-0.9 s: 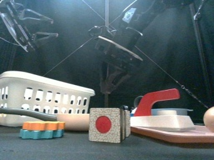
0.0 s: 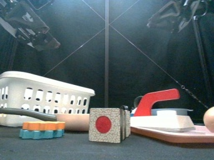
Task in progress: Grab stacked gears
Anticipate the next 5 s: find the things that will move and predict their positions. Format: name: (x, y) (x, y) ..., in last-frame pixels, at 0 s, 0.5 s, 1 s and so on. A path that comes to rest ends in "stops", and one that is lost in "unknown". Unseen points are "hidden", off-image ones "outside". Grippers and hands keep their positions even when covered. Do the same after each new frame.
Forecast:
orange gear: (44, 126) (44, 126) (44, 126) (44, 126) (44, 126) (45, 126) (45, 126) (45, 126) (45, 126) (45, 126) (36, 118)
teal gear: (42, 134) (42, 134) (42, 134) (42, 134) (42, 134) (42, 134) (42, 134) (42, 134) (42, 134) (41, 135) (32, 125)
robot's left gripper: (46, 34) (57, 49) (28, 82) (31, 91) (49, 98) (49, 98) (49, 95) (50, 95) (45, 109) (43, 119) (39, 110)
robot's right gripper: (157, 21) (163, 37) (161, 40) (161, 40) (161, 40) (161, 40) (161, 40) (161, 41) (161, 42) stops

